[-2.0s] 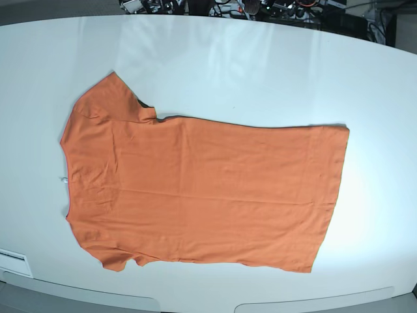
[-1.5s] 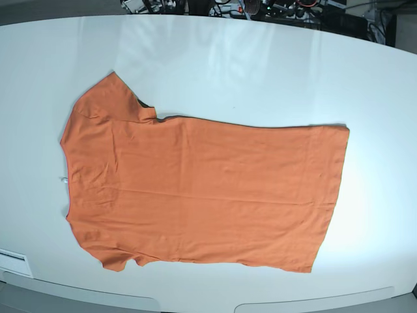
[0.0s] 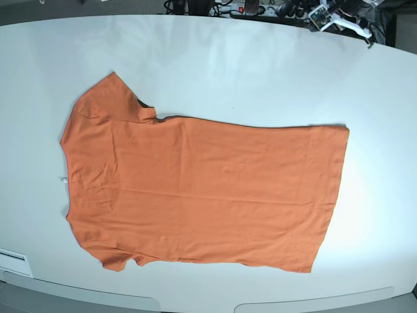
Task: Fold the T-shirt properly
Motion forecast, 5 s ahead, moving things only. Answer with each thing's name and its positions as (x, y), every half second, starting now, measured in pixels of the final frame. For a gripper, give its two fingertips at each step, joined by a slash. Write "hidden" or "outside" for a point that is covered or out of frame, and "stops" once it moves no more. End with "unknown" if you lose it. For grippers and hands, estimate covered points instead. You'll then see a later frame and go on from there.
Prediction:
orange T-shirt: (195, 186) (195, 186) (195, 186) (195, 186) (195, 186) (195, 186) (195, 186) (195, 186) (191, 181) (179, 163) (168, 144)
robot's left gripper: (312, 30)/(311, 29) (334, 77)/(333, 76) (344, 121)/(341, 96) (327, 132)/(328, 109) (327, 130)/(329, 107) (323, 119)/(323, 118) (322, 120)/(322, 119) (322, 120)/(322, 119) (317, 119)/(317, 118) (307, 105)/(308, 104) (308, 95)/(308, 94)
robot's right gripper: outside/(82, 1) (112, 55)/(111, 56) (119, 60)/(118, 61) (122, 59)/(121, 60) (122, 59)/(121, 60) (121, 60)/(120, 60) (125, 68)/(108, 79) (127, 70)/(112, 81) (104, 87)/(103, 88) (78, 63)/(76, 63) (75, 30)/(74, 31)

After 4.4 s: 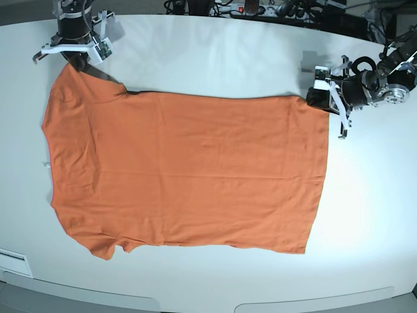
orange T-shirt: (180, 166) (167, 145) (169, 136) (170, 131) (170, 137) (172, 138) (175, 142) (175, 142) (174, 144) (173, 147) (174, 153)
robot's left gripper: (308, 106)/(309, 104) (307, 96)/(307, 94) (311, 56)/(312, 55) (307, 94)/(307, 92) (306, 97)/(306, 96) (311, 117)/(311, 115) (306, 117)/(306, 116) (308, 133)/(307, 132) (301, 138)/(301, 137) (305, 163)/(305, 162) (313, 154)/(312, 153)
robot's right gripper: (81, 68)/(79, 69) (75, 33)/(74, 34) (75, 11)/(74, 12) (67, 63)/(66, 64) (40, 88)/(39, 89) (62, 94)/(61, 96) (68, 100)/(67, 101) (69, 113)/(67, 114) (68, 120)/(67, 121) (68, 124)/(50, 134) (65, 120)/(48, 129)

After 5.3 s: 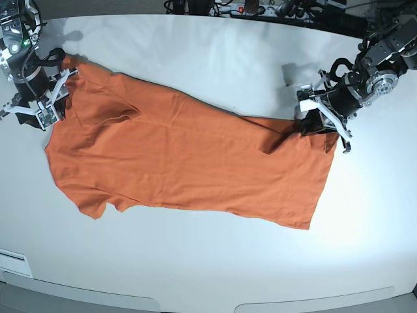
orange T-shirt: (174, 153) (174, 153) (174, 153) (174, 153) (176, 155) (180, 142) (183, 126) (180, 106) (175, 95) stops
robot's left gripper: (302, 137)/(301, 135) (322, 173)/(322, 172) (320, 172)/(320, 172) (315, 150)/(315, 149) (299, 151)/(299, 151) (305, 127)/(304, 127) (299, 89)/(299, 89) (304, 73)/(304, 73) (306, 76)/(306, 76) (319, 145)/(319, 144) (366, 177)/(349, 176)
robot's right gripper: (65, 120)/(48, 129) (68, 116)/(51, 126) (89, 104)/(72, 115) (88, 104)/(87, 105) (87, 96)/(87, 96) (84, 94)/(84, 94) (84, 58)/(83, 59) (71, 42)/(71, 42) (64, 36)/(63, 36) (61, 66)/(58, 68) (66, 72)/(47, 82)

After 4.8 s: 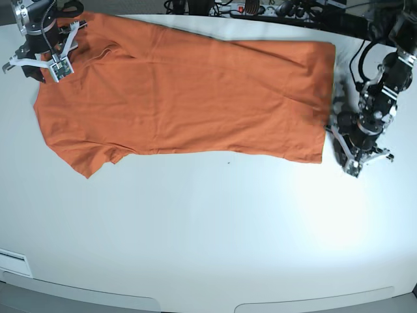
orange T-shirt: (173, 93) (173, 93) (173, 93) (173, 93) (173, 93) (177, 96) (179, 96) (179, 96) (179, 98) (182, 106) (182, 103)
robot's left gripper: (342, 170)/(342, 169) (342, 176)/(326, 171) (333, 158)/(317, 151) (326, 161)/(310, 154) (314, 156)/(299, 146) (313, 162)/(312, 161) (313, 160)/(312, 160) (312, 158)/(311, 157) (312, 158)/(311, 158) (316, 187)/(315, 187) (304, 169)/(303, 168)
robot's right gripper: (66, 70)/(47, 80) (65, 73)/(46, 83) (65, 73)/(46, 83) (65, 73)/(46, 83) (65, 73)/(46, 83) (70, 86)/(51, 96) (87, 154)/(71, 160) (84, 175)/(73, 174) (96, 165)/(91, 163) (92, 182)/(91, 182) (101, 142)/(100, 143)

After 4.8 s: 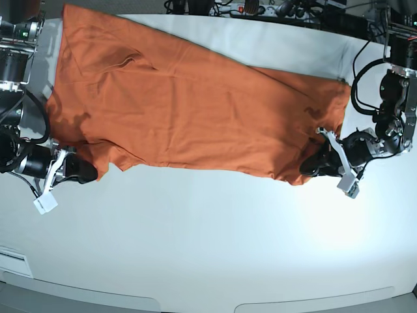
orange T-shirt: (183, 107) (181, 97) (179, 87) (176, 80) (179, 80) (185, 81) (189, 82) (191, 83) stops
robot's left gripper: (303, 173)/(303, 172) (303, 152)/(303, 151) (317, 140)/(317, 139) (323, 114)/(323, 113) (330, 106)/(320, 86) (353, 122)/(338, 105) (367, 138)/(346, 119) (356, 135)/(336, 112) (344, 151)/(324, 123) (397, 169)/(375, 161) (380, 131)/(367, 129)
robot's right gripper: (97, 177)/(96, 178) (74, 124)/(73, 125) (66, 102)/(65, 103) (59, 108)/(58, 108) (70, 102)/(57, 110) (81, 93)/(81, 94) (84, 90)/(84, 91) (84, 90)/(84, 90) (83, 89)/(82, 89) stops

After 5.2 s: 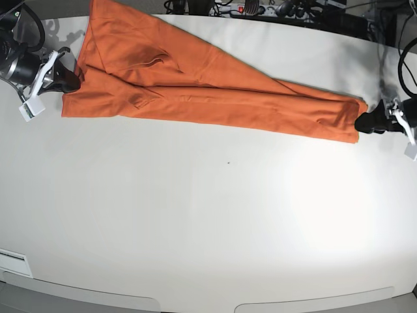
orange T-shirt: (194, 85) (194, 85) (194, 85) (194, 85) (192, 83) (199, 85) (204, 88) (203, 90) (187, 87) (175, 84) (166, 83)
robot's left gripper: (369, 132)/(356, 129) (356, 131)/(342, 128) (370, 134)/(354, 131) (357, 132)/(341, 129) (339, 115)/(333, 113) (347, 116)/(345, 115) (352, 127)/(350, 126) (349, 124)/(348, 123) (316, 119)/(314, 116) (272, 105)/(270, 101) (234, 100)/(232, 97)
robot's right gripper: (80, 90)/(80, 90) (82, 90)/(82, 91) (82, 90)/(82, 91) (82, 90)/(82, 90) (82, 91)/(82, 92) (86, 90)/(85, 90) (107, 87)/(106, 87) stops

